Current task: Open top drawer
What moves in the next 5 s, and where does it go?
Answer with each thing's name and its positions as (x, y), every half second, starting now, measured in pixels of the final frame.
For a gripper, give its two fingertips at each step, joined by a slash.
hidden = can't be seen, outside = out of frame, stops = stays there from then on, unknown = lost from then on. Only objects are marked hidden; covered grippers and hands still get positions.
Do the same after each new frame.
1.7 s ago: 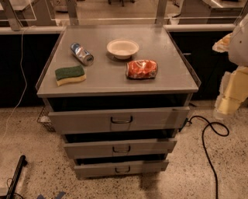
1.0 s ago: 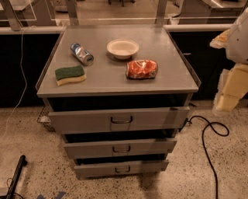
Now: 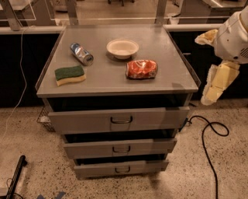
robot gripper: (196, 40)/(205, 103) (191, 44)/(198, 105) (184, 63)/(189, 122) (181, 95)/(187, 155) (175, 106)/(181, 164) (168, 107)/(172, 160) (162, 108)/(164, 157) (159, 106)/(161, 155) (155, 100)/(157, 148) (154, 99)/(154, 145) (152, 98)/(150, 140)

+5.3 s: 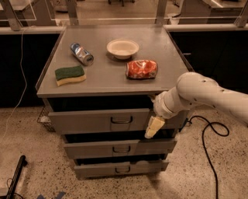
gray top drawer: (119, 119) (119, 119) (119, 119) (119, 121) (119, 121) (120, 123) (120, 127) stops
robot gripper: (149, 96)/(148, 137) (146, 100)/(145, 128) (144, 108)/(143, 116) (144, 109)/(143, 118) (144, 110)/(143, 118) (145, 113)/(144, 122) (147, 118)/(146, 127) (147, 119)/(146, 129) (148, 119)/(146, 129) (149, 113)/(147, 136) (150, 120)/(149, 129)

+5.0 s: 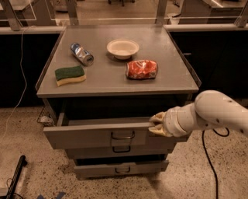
gray top drawer: (120, 129) (120, 136) (120, 137) (120, 138) (120, 138) (120, 138) (120, 138) (120, 142) (121, 147) stops
robot gripper: (150, 120)/(149, 129) (151, 132)/(150, 143) (152, 134)/(151, 145) (152, 135)/(151, 147) (153, 131)/(151, 148) (156, 120)/(154, 160) (157, 119)/(154, 161) (159, 134)/(157, 162) (162, 149)/(160, 162) stops

